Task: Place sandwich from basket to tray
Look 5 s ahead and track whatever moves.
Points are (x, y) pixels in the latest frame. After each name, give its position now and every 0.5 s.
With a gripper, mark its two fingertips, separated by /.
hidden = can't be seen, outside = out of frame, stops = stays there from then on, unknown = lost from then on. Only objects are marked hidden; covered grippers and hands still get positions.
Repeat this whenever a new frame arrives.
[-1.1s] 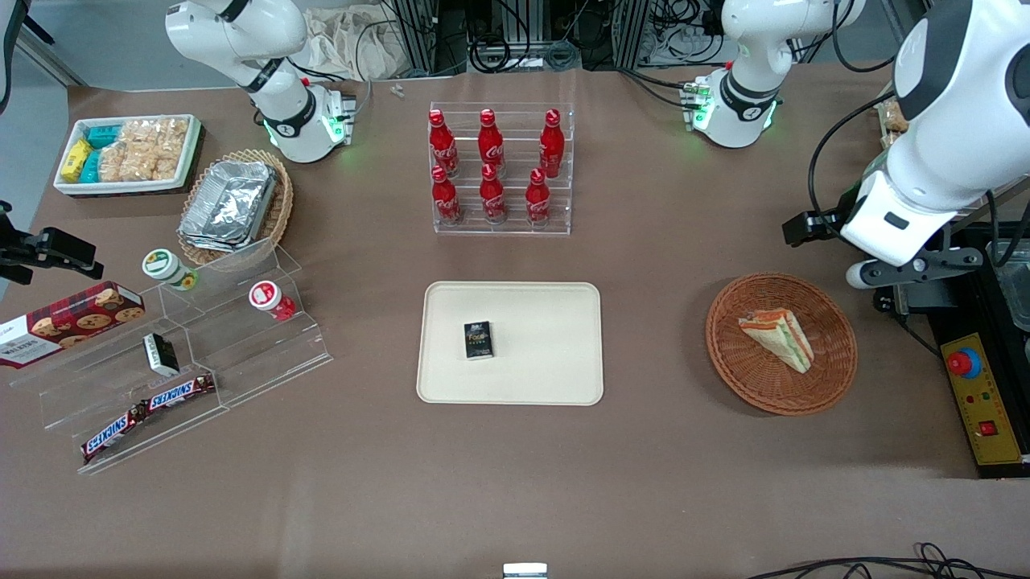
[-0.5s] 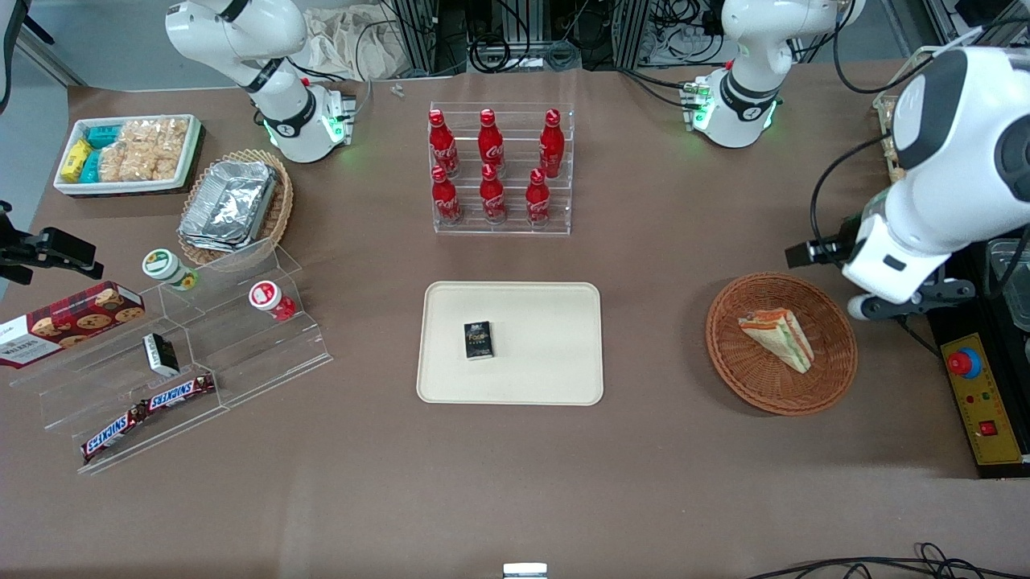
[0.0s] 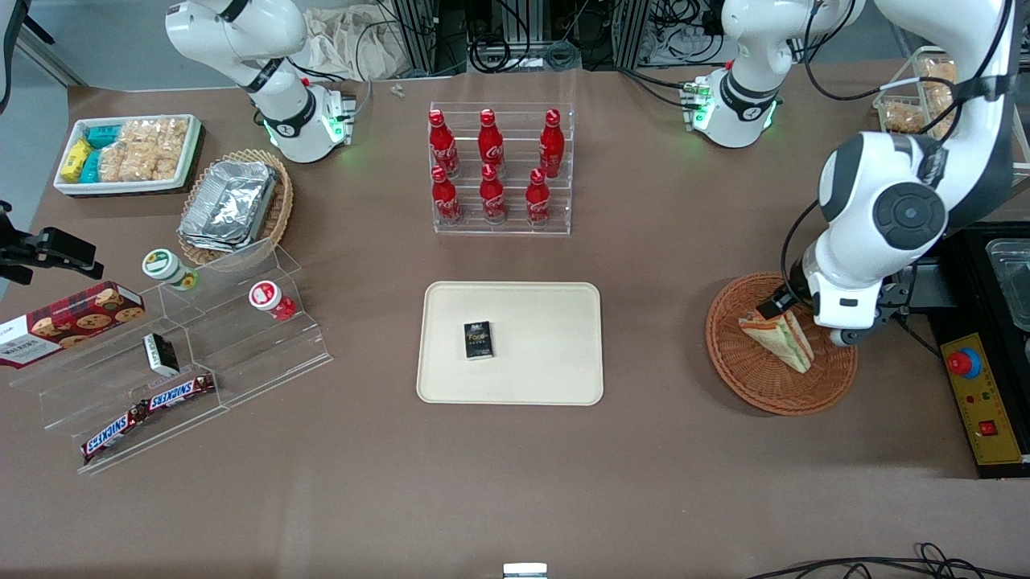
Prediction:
wrapped triangular sandwich: (779, 338) (779, 338) (779, 338) (779, 338) (779, 338) (783, 336) (791, 338) (811, 323) (682, 311) (578, 335) (570, 343)
gripper: (777, 312)/(815, 281) (792, 325)/(822, 291) (780, 336)/(809, 303) (783, 338)/(810, 304) (780, 336)/(806, 304) (789, 329)/(800, 314) (797, 328)/(802, 322) (821, 313)/(829, 307) (683, 290)/(692, 287) (583, 313)/(591, 312) (571, 325)/(579, 325)

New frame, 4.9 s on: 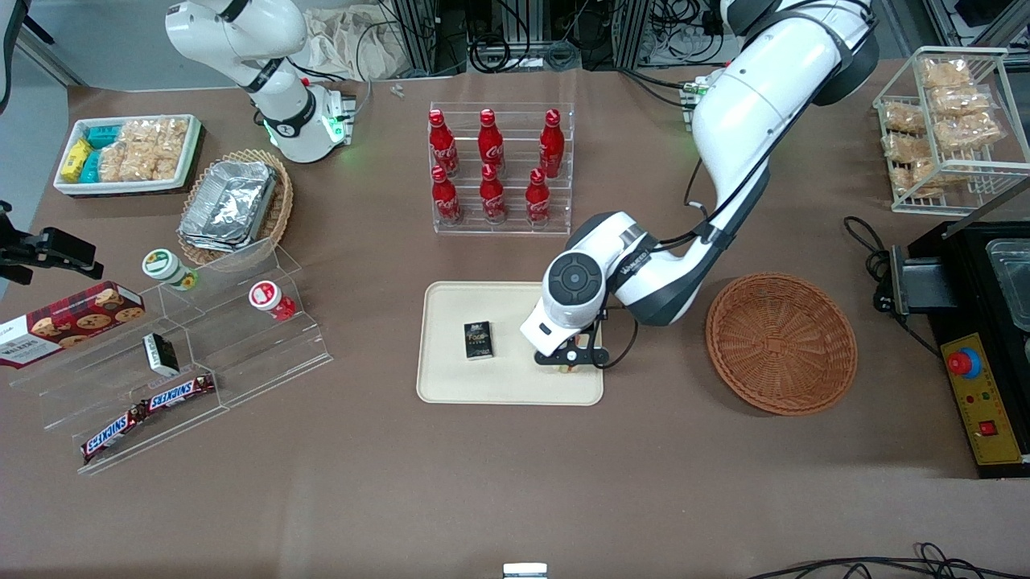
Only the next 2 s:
gripper: (569, 324)/(577, 323) (568, 331)/(592, 331) (556, 332)/(603, 328) (593, 293)/(646, 283) (699, 281)/(757, 268)

